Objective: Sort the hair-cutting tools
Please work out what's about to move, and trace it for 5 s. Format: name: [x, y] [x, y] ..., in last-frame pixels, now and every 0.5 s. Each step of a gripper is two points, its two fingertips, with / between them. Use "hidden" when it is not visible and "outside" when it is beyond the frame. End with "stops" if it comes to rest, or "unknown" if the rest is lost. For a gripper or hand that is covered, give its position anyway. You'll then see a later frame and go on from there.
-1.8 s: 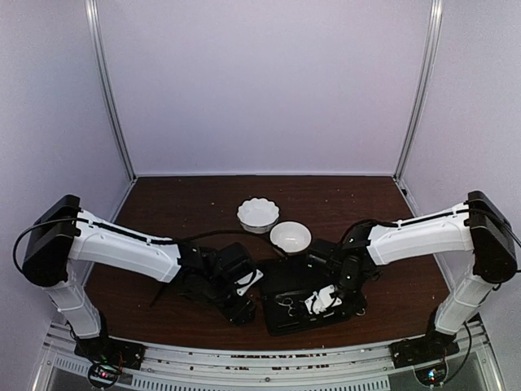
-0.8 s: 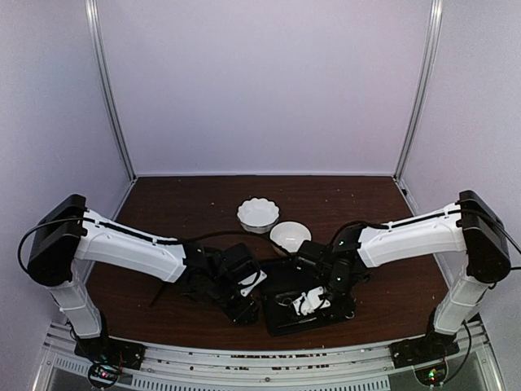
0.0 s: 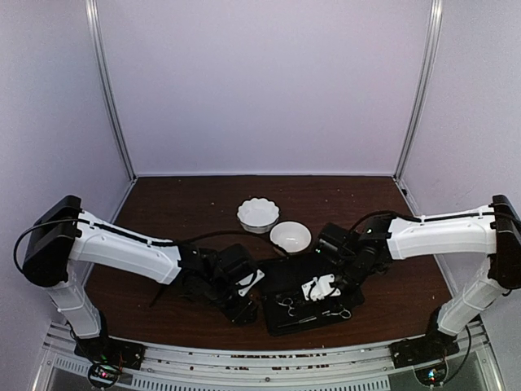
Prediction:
silver scissors: [332, 314] [332, 314] [328, 313] [317, 315] [314, 315] [312, 315] stops
robot's left gripper: [242, 307]/[255, 320] [246, 306]/[259, 319] [248, 308]/[262, 320] [251, 308]/[264, 319] [254, 307]/[267, 317] [255, 306]/[268, 316] [251, 306]/[265, 317] [245, 312]/[253, 318] [249, 312]/[258, 319] [226, 289]/[246, 303] [218, 259]/[242, 269]
robot's right gripper: [332, 311]/[328, 300] [347, 316]/[344, 307] [341, 315]/[339, 308] [327, 318]/[325, 311] [324, 319]/[322, 311] [320, 314]/[319, 304] [316, 305]/[315, 293] [323, 309]/[322, 303] [321, 314]/[320, 309] [325, 308]/[323, 294] [320, 331]/[315, 318]

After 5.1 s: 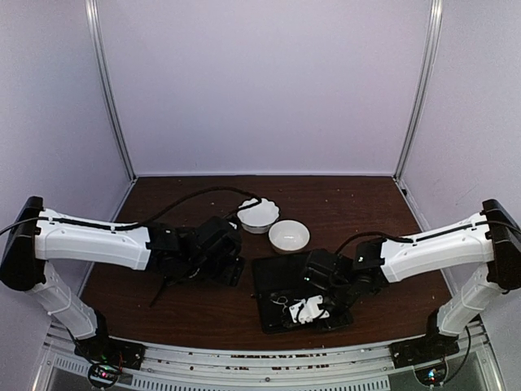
black zip tool case: [297, 292] [297, 292] [302, 303] [303, 307] stops
silver scissors: [309, 314] [309, 314] [312, 326] [313, 330] stops
black hair clip: hidden hidden [199, 265] [199, 265] [199, 265] [198, 265] [195, 263] [194, 262] [195, 262] [212, 259] [243, 268]
robot's left gripper: [218, 258]/[242, 268] [213, 257]/[238, 267] [180, 261]/[201, 266] [185, 259]/[199, 262] [193, 263]/[202, 265] [196, 268]/[200, 269] [189, 265]/[198, 267] [189, 265]/[195, 267] [194, 266]/[196, 267] [211, 259]/[212, 260] [260, 263]/[261, 265]
robot's right gripper: [319, 331]/[314, 319] [313, 324]/[313, 324] [315, 335]/[315, 335] [323, 338]/[317, 324] [336, 293]/[336, 278] [334, 292]/[335, 276] [334, 292]/[335, 276] [335, 292]/[335, 277] [335, 291]/[335, 276] [342, 256]/[347, 244] [344, 260]/[350, 253]

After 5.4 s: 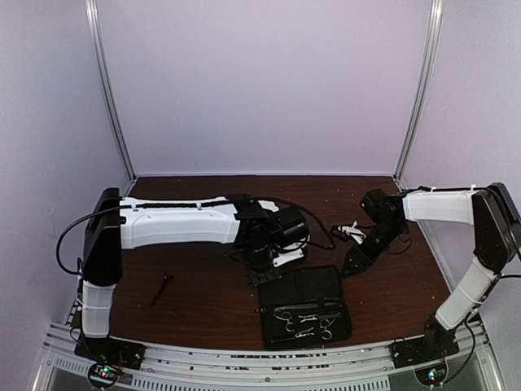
black hair clip: [263, 275] [263, 278] [275, 278] [287, 277] [288, 277] [281, 278] [279, 279] [286, 278] [296, 277] [303, 276] [303, 276]
robot's left gripper: [263, 276]/[263, 278] [260, 278]/[260, 280] [267, 282]/[268, 284] [285, 279]/[285, 280] [283, 274]/[287, 285] [267, 265]/[272, 277] [262, 284]/[263, 285] [271, 284]/[272, 284] [285, 279]/[285, 280] [287, 280]/[288, 280] [256, 262]/[265, 276]
robot's right gripper: [343, 275]/[349, 270] [340, 281]/[345, 278] [339, 282]/[343, 279] [339, 282]/[343, 280] [339, 283]/[343, 280] [339, 283]/[343, 280] [339, 283]/[343, 281] [339, 284]/[343, 282] [339, 284]/[343, 282] [339, 284]/[343, 282] [341, 274]/[346, 270]

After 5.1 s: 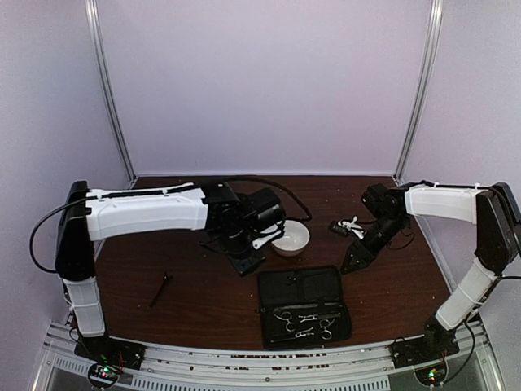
black hair clip: [161, 289] [161, 289] [161, 289] [161, 289] [162, 288] [175, 271] [263, 268] [323, 272] [334, 277] [334, 282] [328, 281]
robot's left gripper: [240, 255]/[252, 272] [157, 267]/[184, 283] [151, 276]/[166, 281] [156, 281]/[165, 285] [164, 281]/[169, 283] [176, 266]/[179, 267] [274, 255]/[276, 256] [334, 270]/[335, 272] [344, 279]/[345, 281] [340, 280]/[341, 282] [332, 286]/[333, 288]
robot's right gripper: [342, 272]/[347, 267] [344, 267]/[349, 262] [343, 266]/[348, 261] [343, 266]/[348, 261] [343, 266]/[348, 261] [343, 266]/[348, 261] [343, 266]/[348, 261] [351, 260]/[357, 256] stops

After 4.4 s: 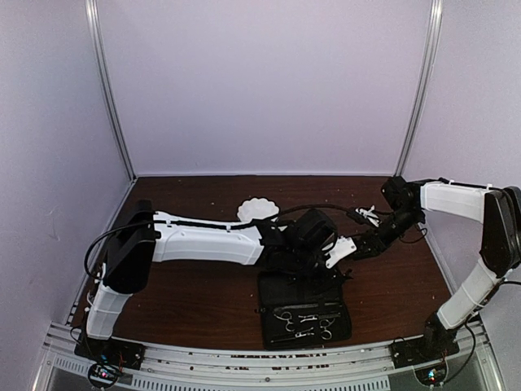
black hair clip: [303, 276] [301, 276] [300, 276] [298, 276] [298, 276] [298, 276] [298, 276] [298, 276] [298, 276] [294, 276] [291, 276]
black hair clip: [335, 282] [329, 282] [324, 281] [320, 281] [319, 281] [320, 277] [318, 275] [316, 273] [320, 271] [312, 273] [313, 273]
robot's left gripper: [340, 280]/[341, 282] [333, 286]/[334, 288] [329, 284]/[330, 286] [325, 282]/[325, 284] [323, 279]/[324, 281] [326, 278]/[327, 280] [325, 278]/[326, 279] [323, 276]/[324, 278] [329, 270]/[330, 271] [319, 277]/[320, 278] [323, 271]/[324, 272]

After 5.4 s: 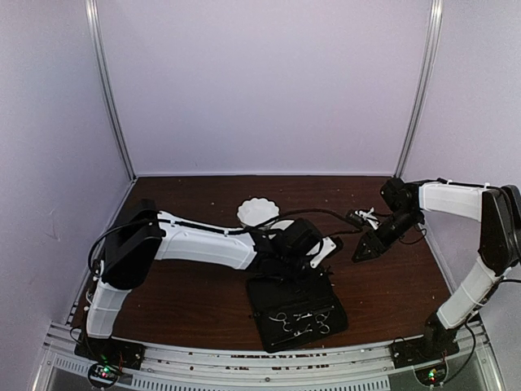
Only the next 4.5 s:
black hair clip: [315, 276] [329, 296] [330, 296] [330, 296] [330, 296] [330, 296] [329, 296] [326, 293] [322, 287] [319, 284]
robot's left gripper: [320, 277]/[322, 279] [317, 272]/[322, 279] [279, 251]/[286, 258] [264, 246]/[273, 253] [249, 247]/[261, 255] [242, 248]/[255, 256] stops
robot's right gripper: [354, 260]/[360, 256] [354, 259]/[360, 256] [369, 211]/[375, 200] [356, 264]/[358, 253] [350, 295]/[350, 283] [339, 302]/[338, 293] [335, 300]/[334, 293] [334, 294]/[335, 286] [332, 288]/[332, 282] [329, 287]/[330, 276]

